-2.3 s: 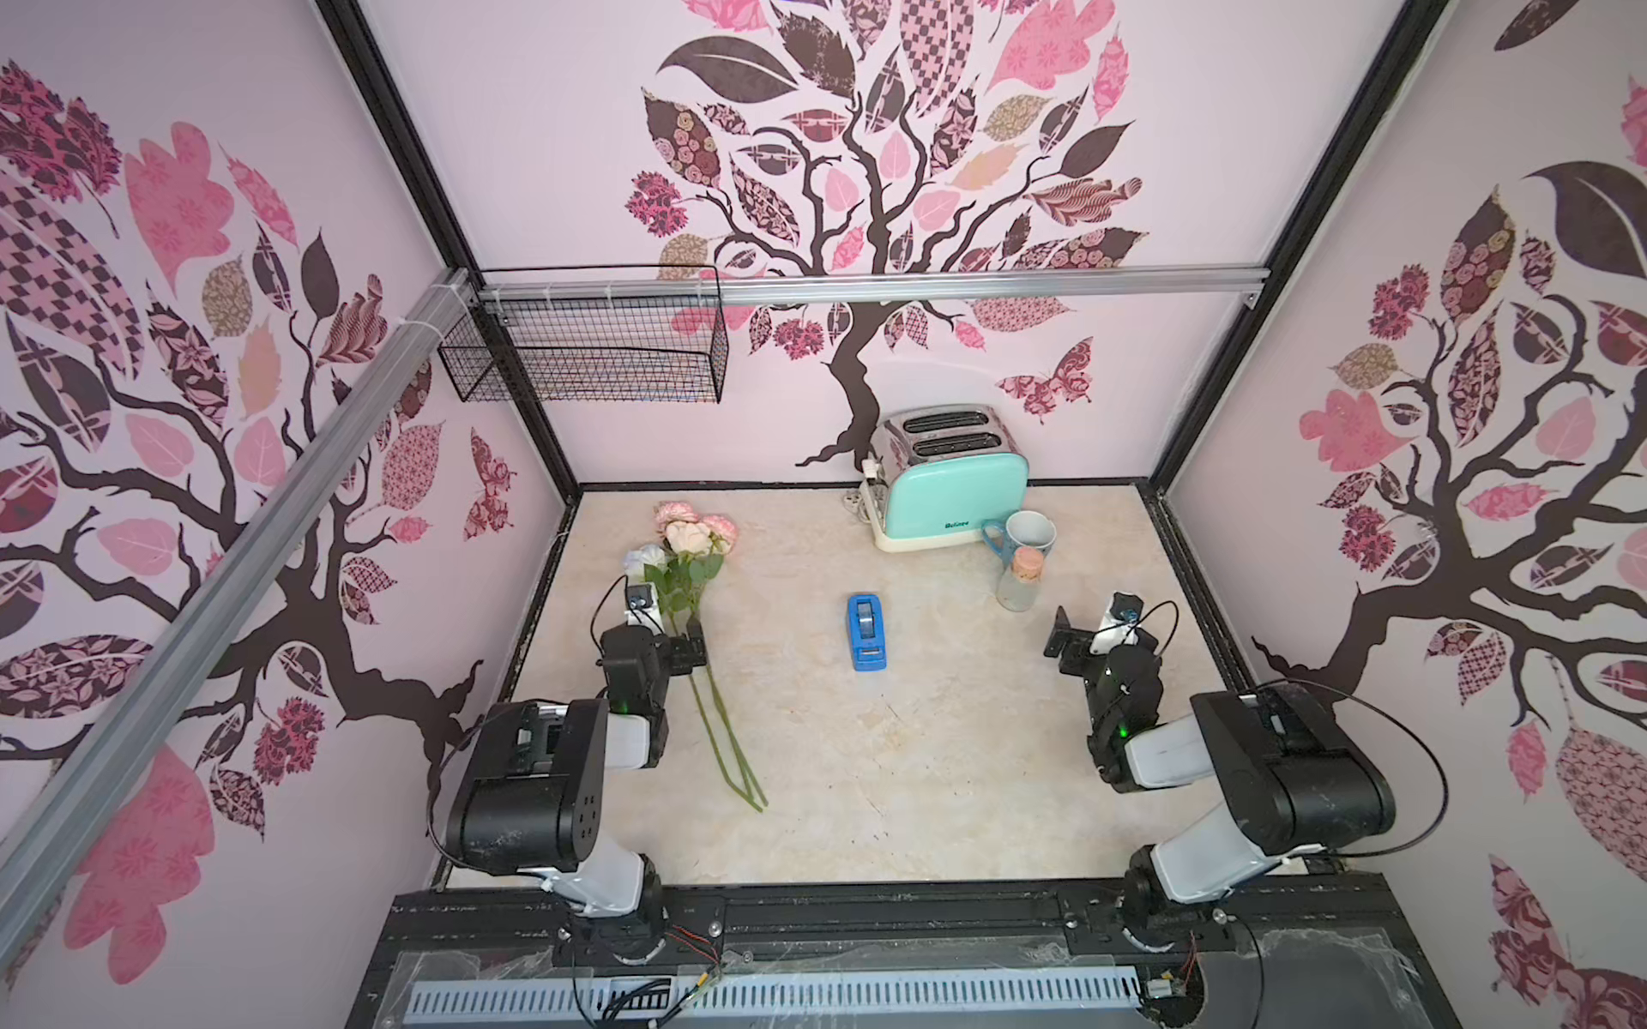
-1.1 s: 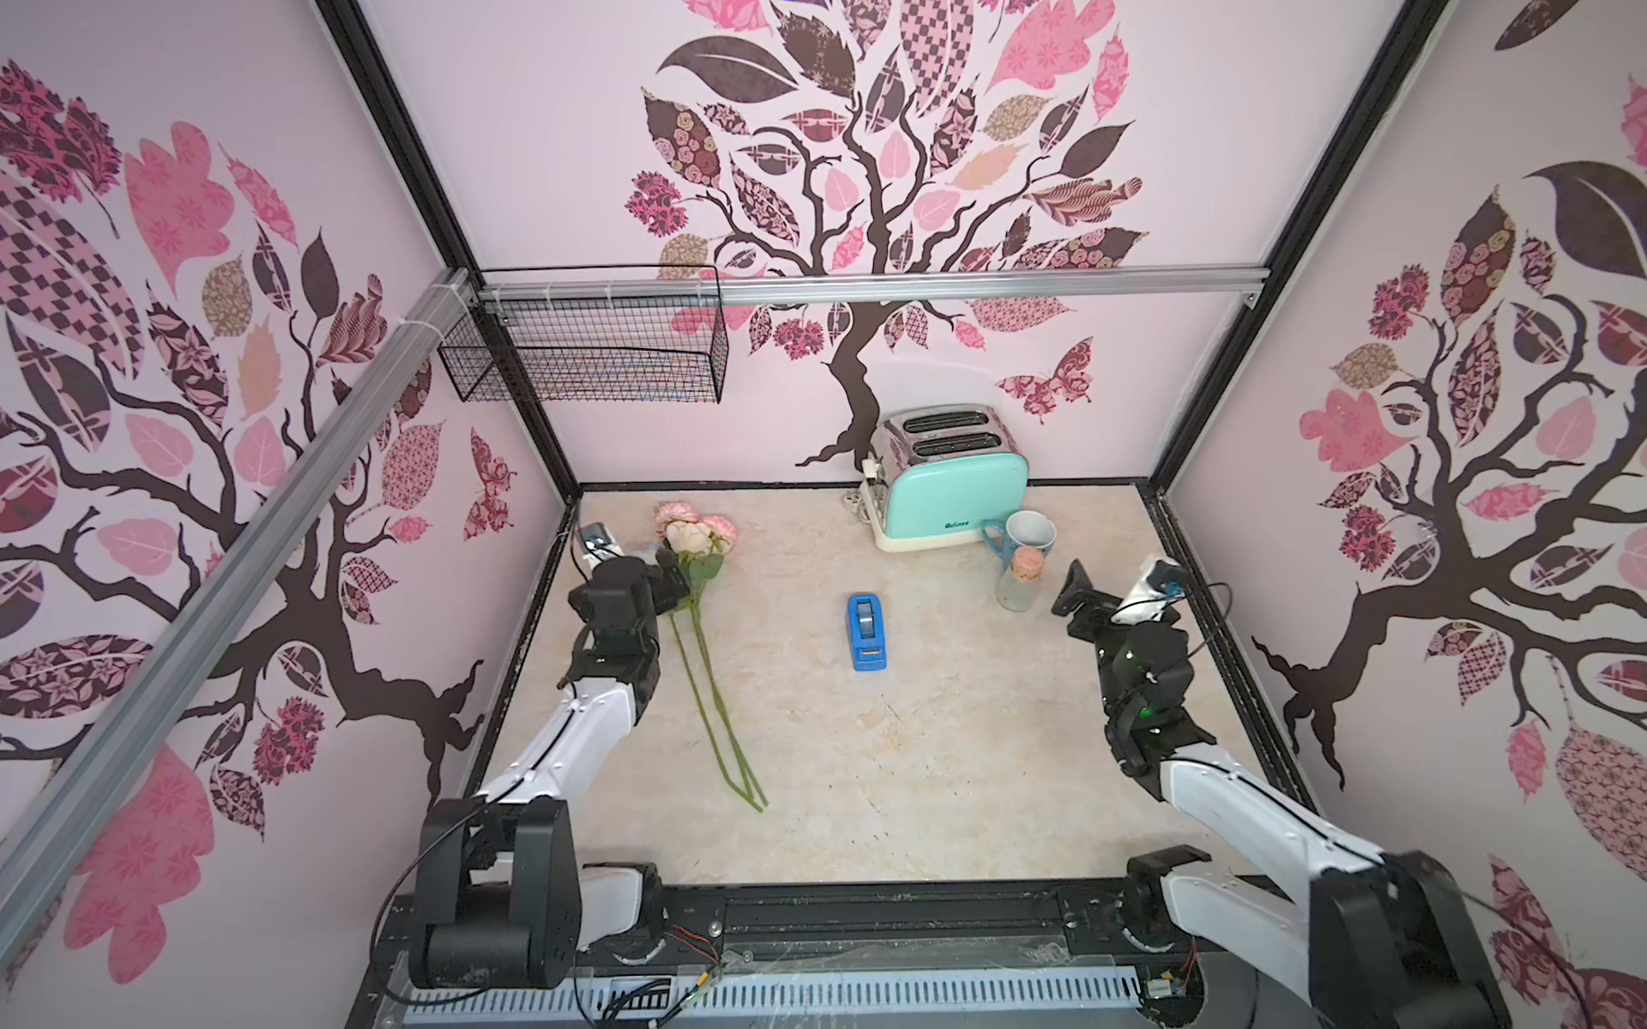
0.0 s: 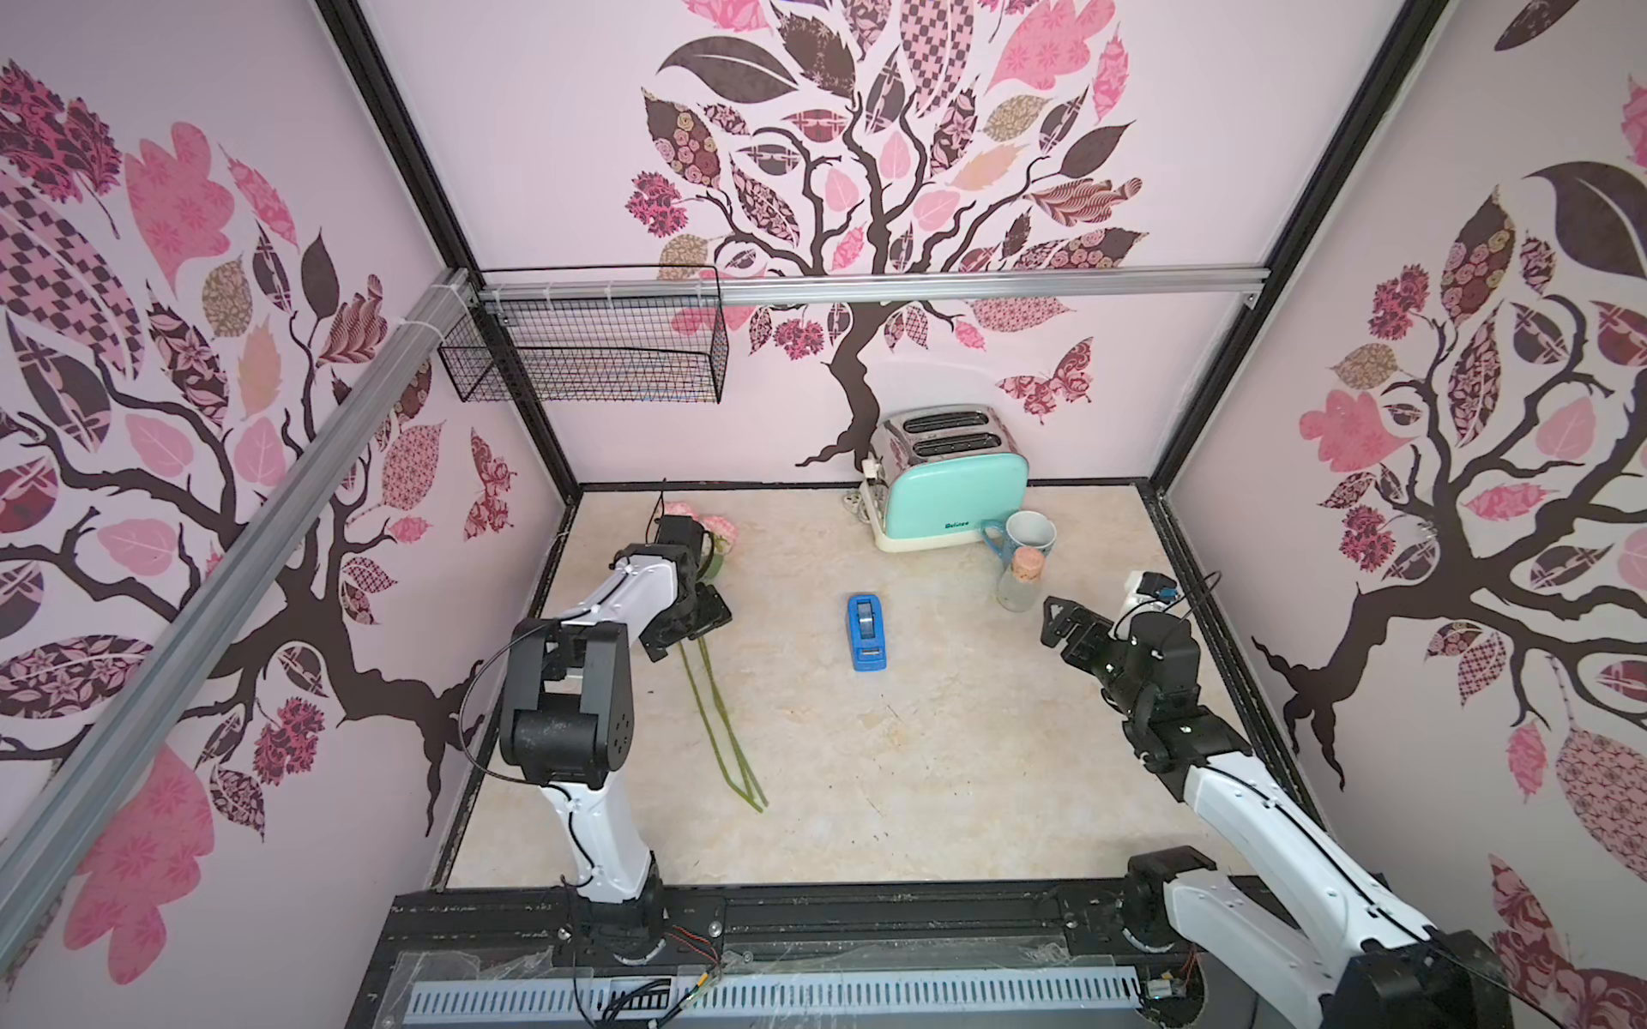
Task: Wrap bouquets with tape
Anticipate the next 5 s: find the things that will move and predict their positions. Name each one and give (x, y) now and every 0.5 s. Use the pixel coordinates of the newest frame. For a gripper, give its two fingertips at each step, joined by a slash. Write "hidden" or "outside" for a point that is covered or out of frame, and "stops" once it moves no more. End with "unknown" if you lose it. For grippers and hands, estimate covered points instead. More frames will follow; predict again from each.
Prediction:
bouquet of pink and white flowers: (695, 617) (695, 617) (687, 614) (747, 593) (833, 566) (916, 584) (941, 670) (944, 718) stops
robot's left gripper: (662, 648)/(710, 622) (672, 652)/(703, 635) (685, 640)/(693, 636) (713, 631)/(716, 630) (741, 553)/(744, 554) (847, 595)/(849, 599) (891, 695)/(891, 698) (892, 706)/(892, 709) (884, 699)/(884, 702) (884, 679)/(887, 718) (866, 628)/(887, 674)
robot's right gripper: (1046, 600)/(1098, 625) (1043, 601)/(1094, 624) (1041, 602)/(1092, 624) (1041, 602)/(1092, 624) (1038, 594)/(1087, 616) (1161, 531)/(1221, 563) (1194, 547)/(1259, 582) (1148, 559)/(1211, 587) (1117, 563)/(1176, 586) (1099, 567)/(1158, 590) (1037, 581)/(1063, 593)

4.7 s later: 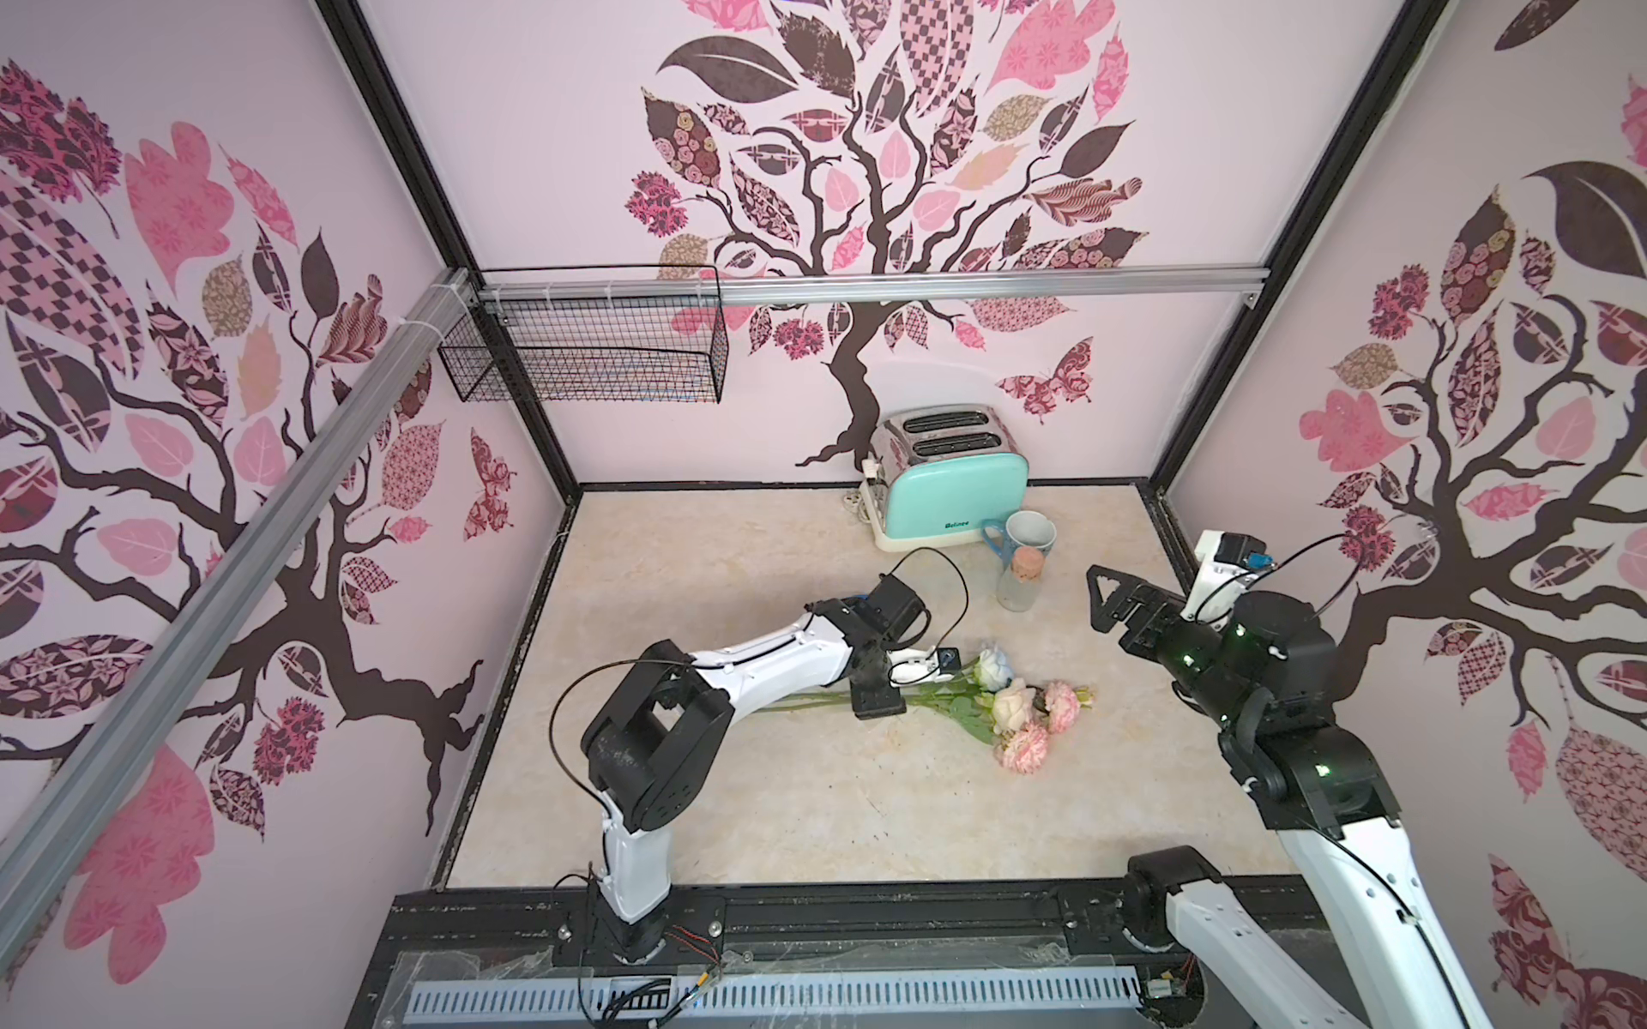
robot's left gripper: (885, 668)/(890, 709) (805, 611)/(846, 649) (762, 630)/(808, 634) stops
robot's right gripper: (1088, 570)/(1146, 592) (983, 606)/(1004, 616) (894, 630)/(908, 639) (872, 633)/(882, 638) (869, 638)/(876, 643) (866, 637)/(871, 640) (863, 638)/(866, 640) (865, 641)/(866, 641) stops

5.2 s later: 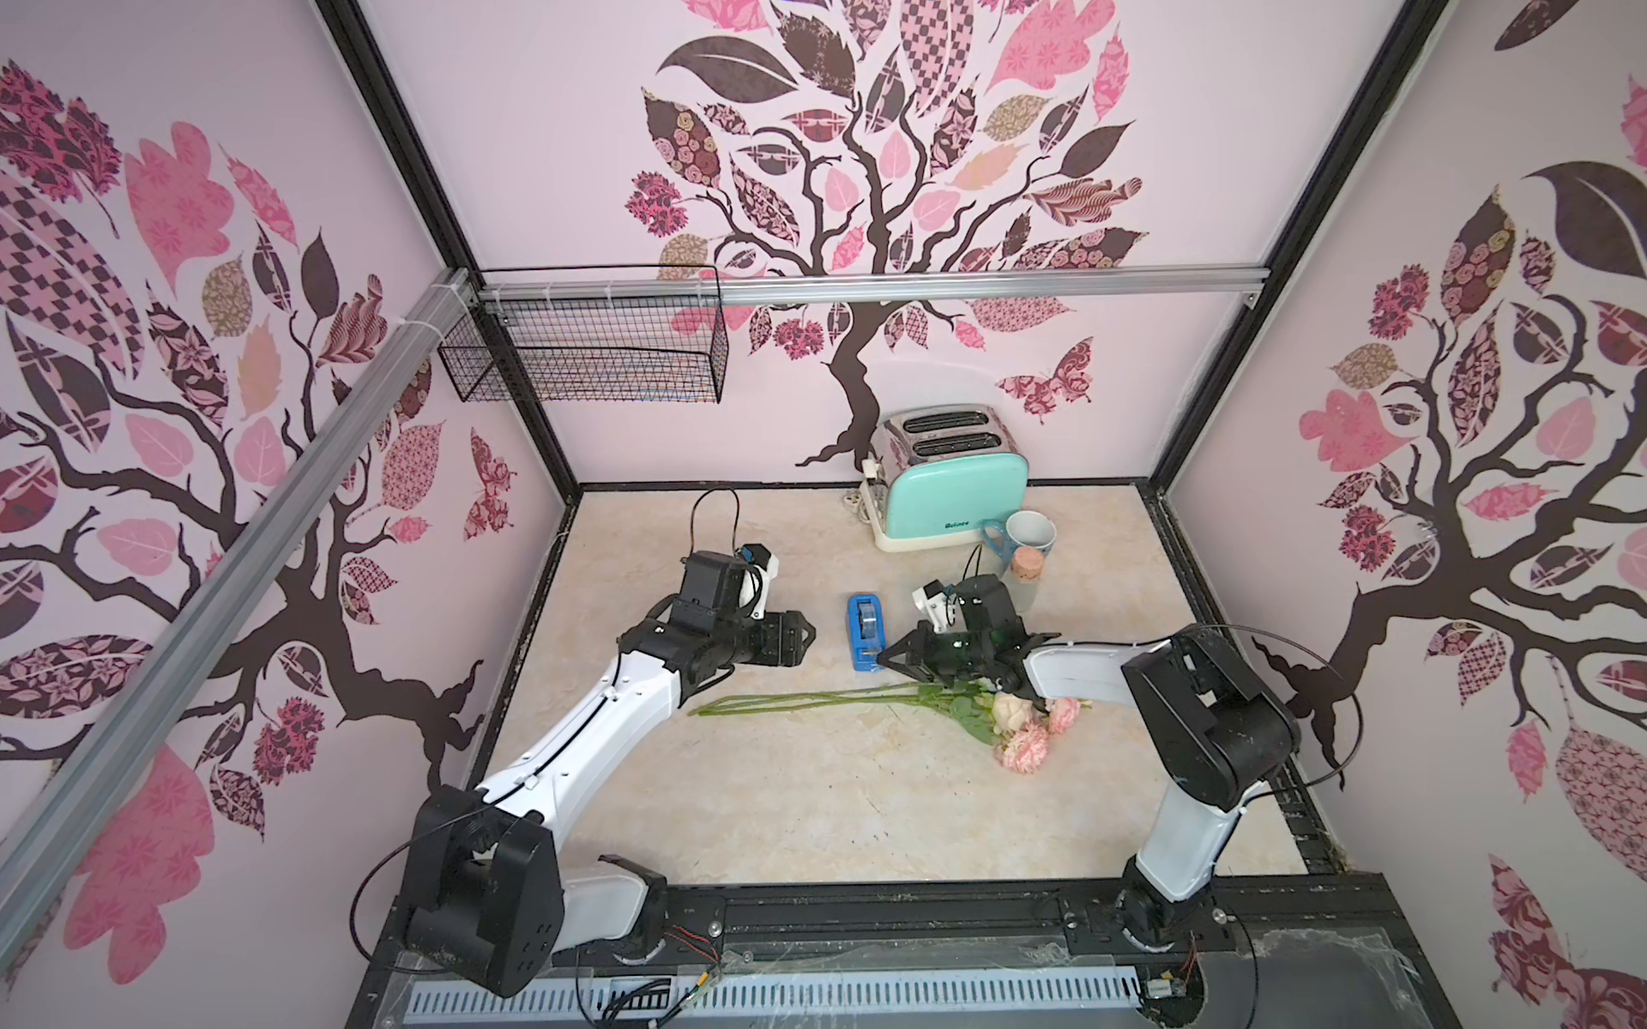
robot's left gripper: (770, 630)/(813, 633) (770, 632)/(813, 635) (771, 633)/(813, 636) (771, 634)/(813, 636) (771, 634)/(813, 637) (771, 635)/(813, 637) (785, 675)/(821, 698) (815, 678)/(827, 716) (829, 686)/(832, 707) (841, 693)/(841, 696) (841, 683)/(842, 686)
robot's right gripper: (877, 661)/(878, 661) (875, 681)/(875, 682) (873, 699)/(874, 700) (875, 702)/(876, 702) (875, 703)/(877, 703) (880, 717)/(893, 716) (882, 683)/(899, 678) (951, 656)/(978, 650) (959, 659)/(987, 653) (960, 658)/(987, 652) (962, 674)/(988, 672)

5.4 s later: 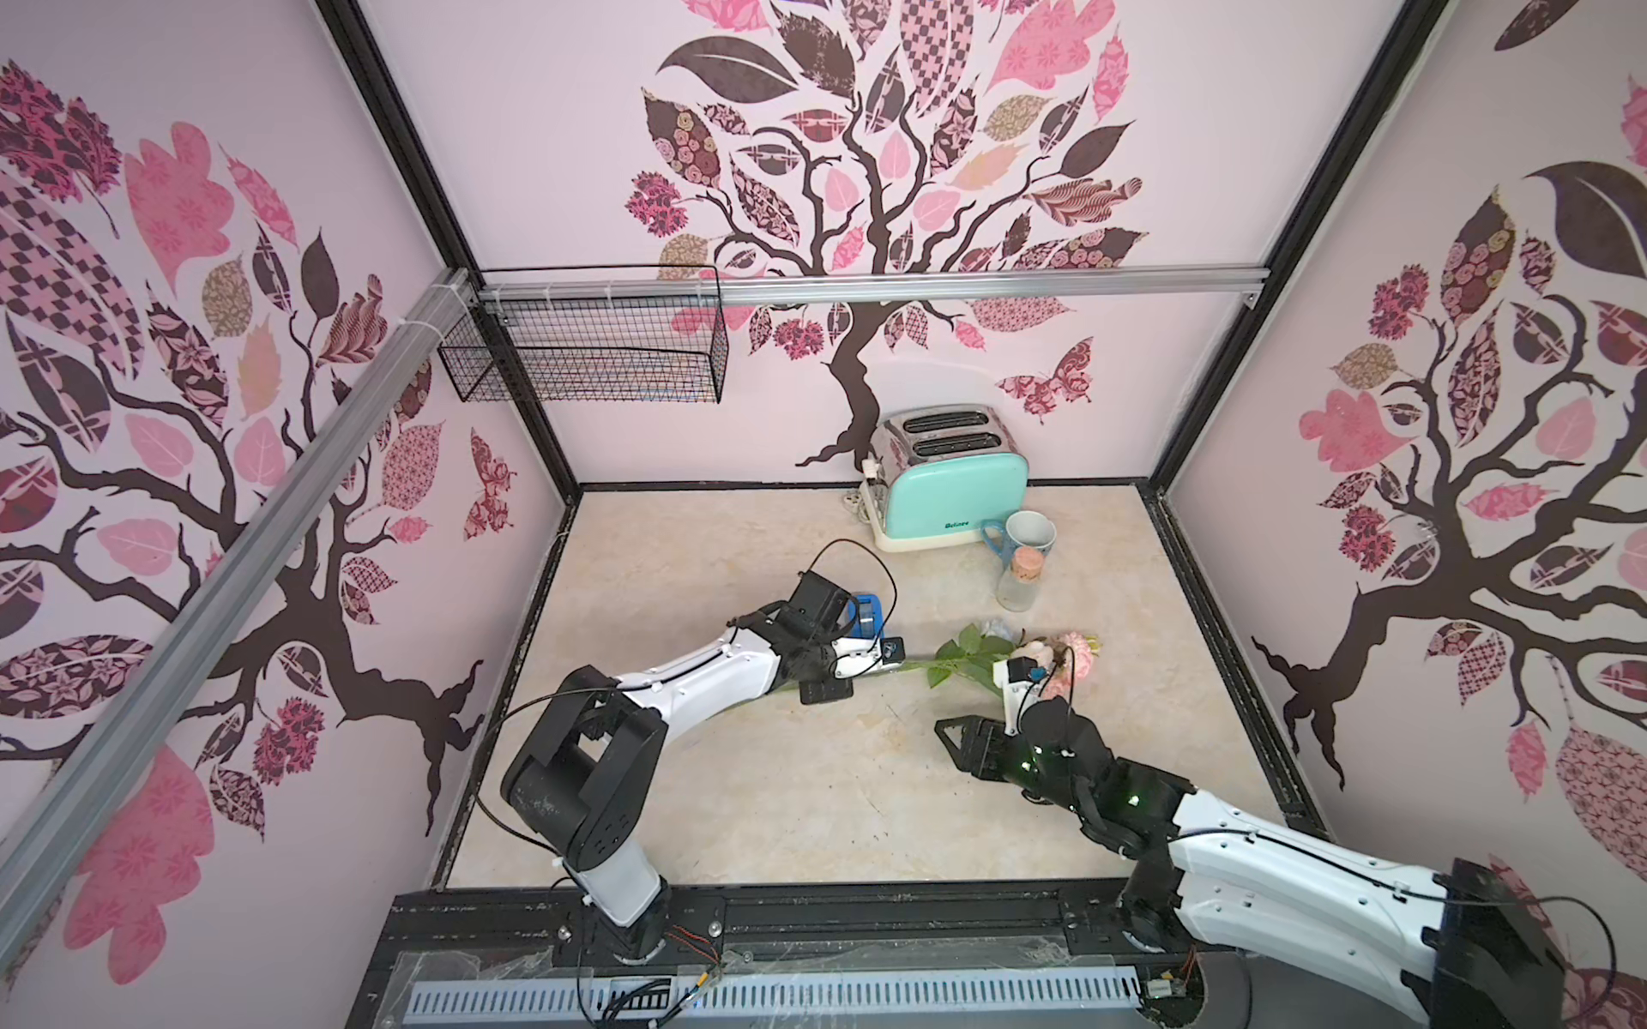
robot's left gripper: (847, 670)/(848, 673) (836, 691)/(836, 694) (833, 670)/(835, 697) (819, 631)/(839, 691) (767, 591)/(813, 640) (756, 583)/(808, 628) (758, 584)/(810, 629) (758, 584)/(810, 629) (752, 590)/(804, 632) (768, 577)/(814, 619) (785, 608)/(821, 646)
robot's right gripper: (937, 724)/(963, 728) (951, 688)/(986, 680) (958, 616)/(1006, 605) (914, 663)/(936, 603) (904, 702)/(899, 645) (909, 696)/(904, 646) (914, 693)/(909, 662) (908, 681)/(907, 677) (904, 665)/(903, 661) (917, 664)/(916, 660) (907, 637)/(908, 634)

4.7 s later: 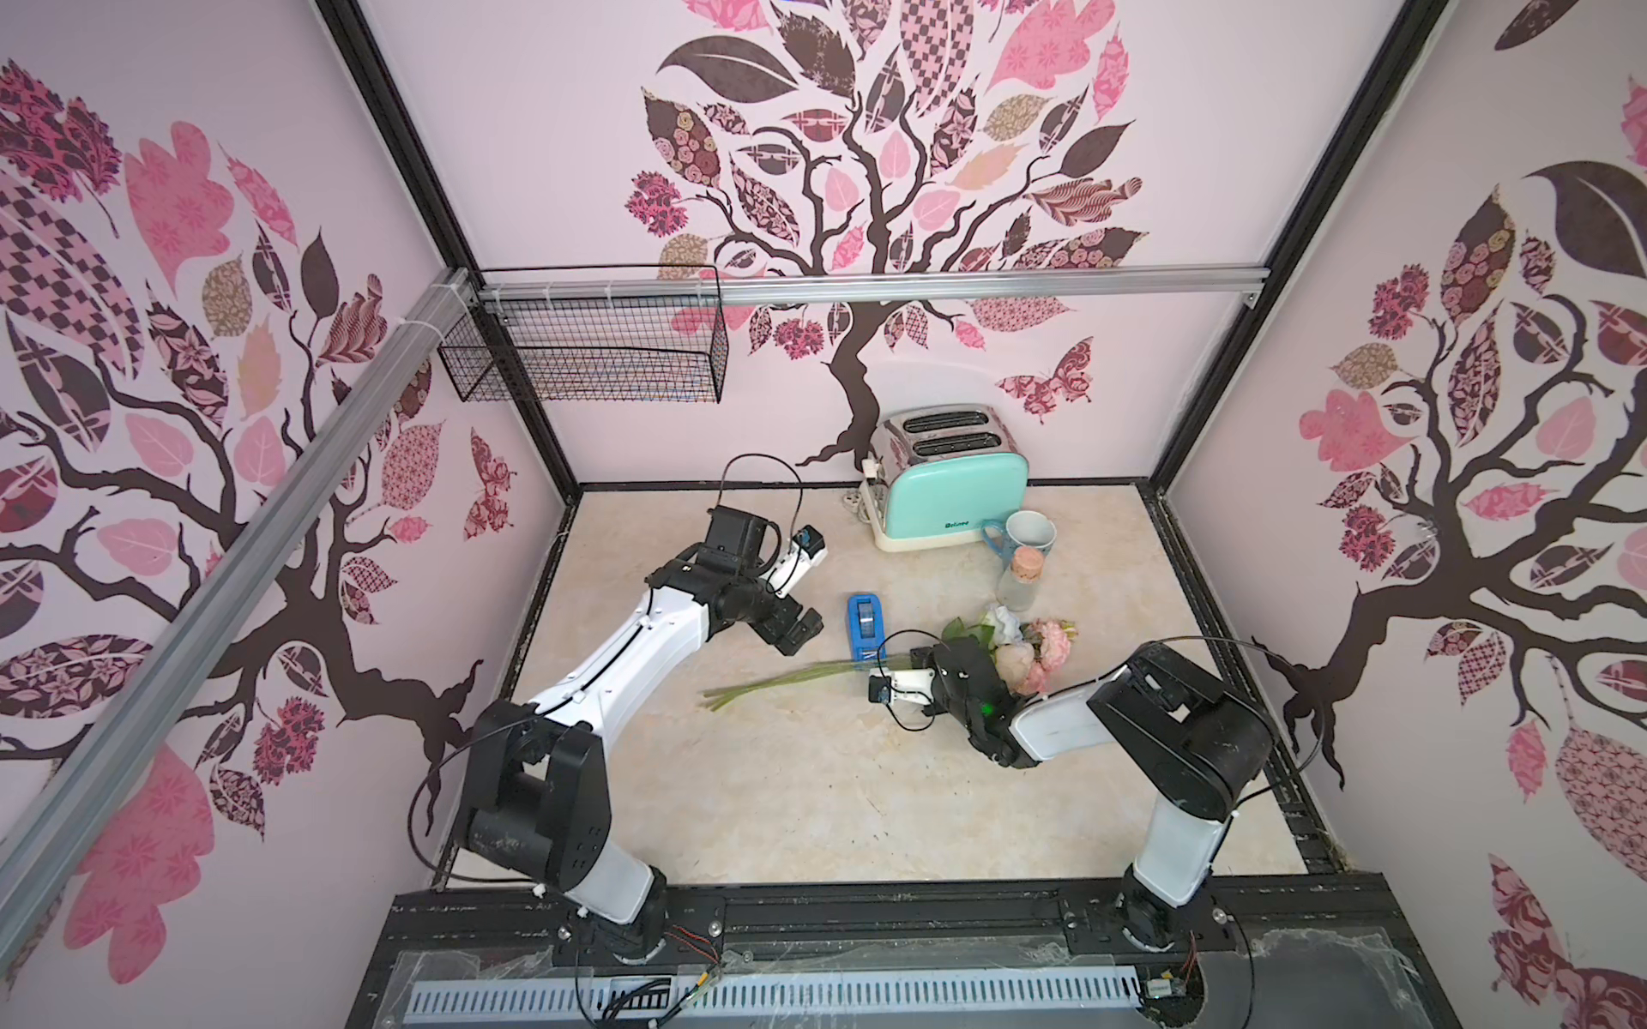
bouquet of pink and white flowers: (944, 661) (948, 689) (952, 717) (972, 735) (1001, 741) (1004, 705) (1006, 669) (1009, 633) stops
robot's left gripper: (776, 586)/(818, 627) (790, 602)/(825, 639) (795, 598)/(834, 621) (832, 633)/(862, 636) (819, 652)/(852, 651) (760, 659)/(782, 644) (828, 720)/(841, 707) (840, 715)/(848, 701) stops
robot's right gripper: (915, 655)/(915, 651) (910, 643)/(911, 640) (919, 695)/(919, 691) (951, 736)/(951, 732) (976, 746)/(976, 741) (988, 671)/(990, 667) (1002, 645)/(1005, 642) (1011, 636)/(1014, 632) stops

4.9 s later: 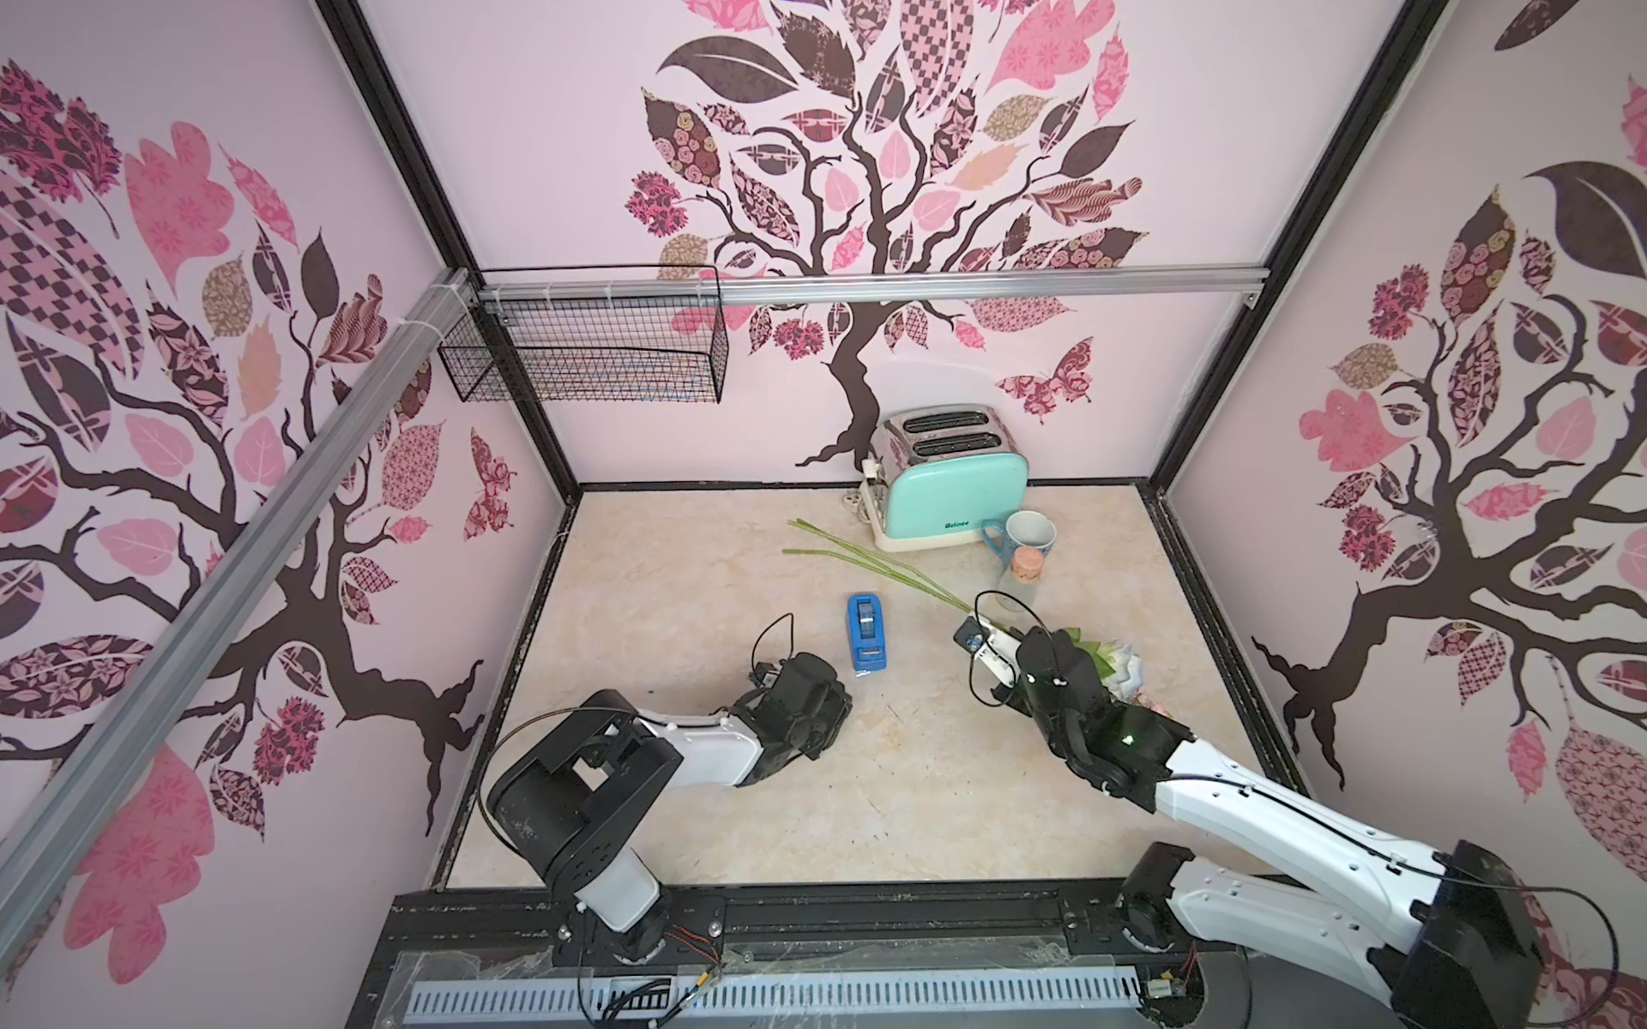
bouquet of pink and white flowers: (1009, 633) (1009, 633) (1009, 633) (1010, 643) (1011, 659) (998, 736) stops
robot's left gripper: (841, 712)/(849, 698) (854, 704)/(858, 697) (855, 697)/(857, 695) (851, 668)/(853, 666) (765, 632)/(791, 618) (745, 590)/(772, 575) (860, 649)/(874, 641) (855, 634)/(868, 628) (858, 635)/(871, 628) stops
robot's right gripper: (1011, 635)/(1014, 631) (1011, 635)/(1014, 631) (1012, 637)/(1016, 633) (1015, 637)/(1018, 634) (1011, 649)/(1014, 645) (962, 735)/(962, 730) stops

